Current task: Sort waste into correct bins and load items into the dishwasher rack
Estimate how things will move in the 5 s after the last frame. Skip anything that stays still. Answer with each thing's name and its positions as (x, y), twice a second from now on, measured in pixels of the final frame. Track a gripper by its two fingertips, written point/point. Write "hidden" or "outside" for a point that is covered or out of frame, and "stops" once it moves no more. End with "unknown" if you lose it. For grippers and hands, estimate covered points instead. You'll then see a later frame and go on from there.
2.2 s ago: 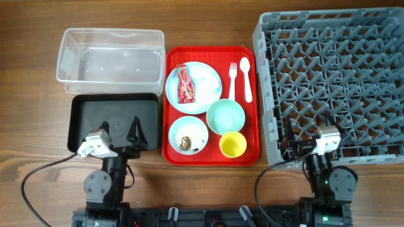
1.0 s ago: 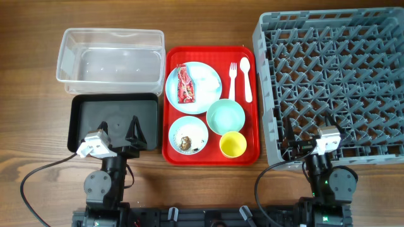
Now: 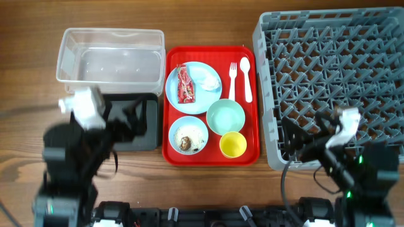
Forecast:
yellow cup: (233, 144) (233, 144) (233, 144) (233, 144) (236, 146) (230, 129) (222, 108) (221, 91) (256, 98) (298, 119) (294, 122)
robot's left gripper: (111, 101)/(144, 98) (152, 99)/(178, 94) (193, 122)/(223, 131) (214, 143)/(232, 150) (223, 148)/(223, 148) (207, 85)/(207, 85) (208, 94)/(208, 94) (208, 93)/(208, 94) (191, 76)/(197, 78) (187, 74)/(194, 75) (187, 76)/(195, 78)
robot's right gripper: (283, 118)/(314, 113) (267, 114)/(289, 115) (287, 102)/(314, 112) (288, 102)/(314, 113) (288, 102)/(315, 113) (267, 100)/(282, 84) (227, 110)/(232, 89) (218, 104)/(220, 90) (254, 113)/(269, 106) (289, 131)/(309, 139) (280, 128)/(309, 140)

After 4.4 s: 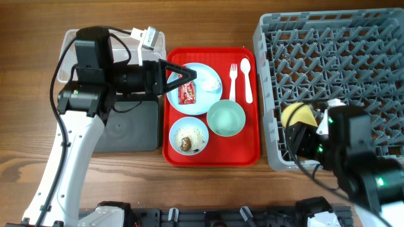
yellow cup: (299, 118) (294, 121) (290, 124) stops
light blue bowl: (189, 135) (189, 135) (189, 135) (189, 135) (188, 137) (185, 139) (169, 127) (144, 112) (140, 110) (137, 107) (139, 113)
white rice: (189, 137) (189, 137) (189, 137) (189, 138) (189, 140) (185, 141) (168, 131) (135, 120) (132, 128) stops
brown food scrap: (186, 144) (186, 144) (186, 144) (186, 144) (185, 146) (182, 148) (166, 136) (137, 121) (128, 132) (122, 136) (122, 136)
robot's left gripper: (188, 74)/(194, 75) (187, 76)/(194, 78) (186, 97)/(204, 95) (198, 136)/(214, 143) (200, 142)/(213, 146) (204, 147)/(204, 147) (187, 124)/(187, 124) (148, 104)/(148, 104) (136, 99)/(136, 99) (132, 98)/(132, 98) (136, 104)/(136, 104)
robot's right gripper: (288, 130)/(309, 137) (281, 133)/(307, 143) (289, 109)/(318, 119) (297, 101)/(330, 112) (297, 102)/(330, 112) (297, 101)/(329, 112) (297, 101)/(329, 113) stops

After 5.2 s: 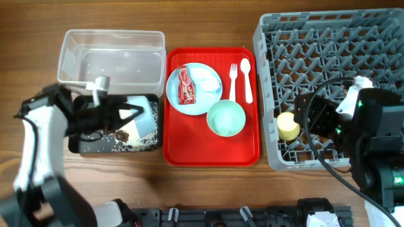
light blue bowl: (140, 117) (159, 124) (178, 131) (189, 135) stops
red wrapper: (186, 84) (186, 84) (186, 84) (186, 84) (186, 84) (186, 85) hidden (134, 68) stops
robot's left gripper: (143, 110)/(143, 110) (191, 133)/(191, 133) (193, 137)/(206, 141) (184, 94)/(208, 97) (173, 92)/(193, 91) (186, 90)/(188, 90) (182, 82)/(182, 82) (127, 64)/(150, 55) (180, 68)/(205, 69) (199, 83)/(211, 85) (188, 70)/(188, 70)

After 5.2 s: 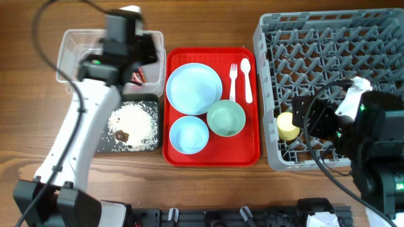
robot's left gripper: (146, 46)/(146, 46) (112, 58)/(142, 48) (103, 59)/(141, 52) (84, 84)/(126, 79) (82, 91)/(124, 85) (78, 102)/(116, 96) (94, 118)/(127, 114) (104, 123)/(133, 118) stops
robot's right gripper: (294, 99)/(325, 109) (293, 104)/(327, 111) (293, 104)/(327, 111) (290, 102)/(324, 109) (282, 98)/(314, 107) (272, 92)/(302, 102) (267, 78)/(295, 87) (267, 78)/(295, 86) (267, 77)/(294, 86) (255, 83)/(282, 93) (222, 100)/(249, 95)

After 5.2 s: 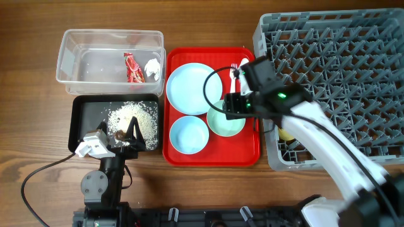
light blue bowl: (189, 135) (188, 135) (186, 136) (186, 136) (186, 136) (186, 136) (186, 136) (186, 136) (187, 135) (188, 135) (200, 128)
green bowl: (226, 117) (230, 113) (235, 106) (298, 82) (351, 68) (346, 71) (336, 75) (319, 82) (317, 83) stops
robot's right gripper: (224, 108)/(245, 106) (237, 117)/(239, 117) (258, 103)/(258, 103) (357, 92)/(358, 92) (359, 74)/(360, 74) (362, 75)/(363, 75) (328, 75)/(353, 71) (281, 71)/(314, 63) (198, 124)/(219, 119) (202, 138)/(206, 139) (215, 134)/(216, 134)

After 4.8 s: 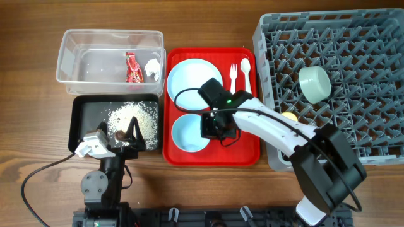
light blue bowl: (191, 133) (213, 120) (345, 60) (399, 63) (391, 71) (380, 71) (384, 73) (370, 77) (351, 82) (347, 83) (347, 83)
robot's right gripper: (210, 136)/(210, 136) (238, 116)/(238, 116) (368, 77)/(368, 77) outside (401, 73)/(401, 74) (389, 73)/(390, 73) (394, 73)/(394, 73) (374, 70)/(384, 68) (335, 47)/(358, 42) (232, 73)/(260, 61) (204, 91)/(222, 93)

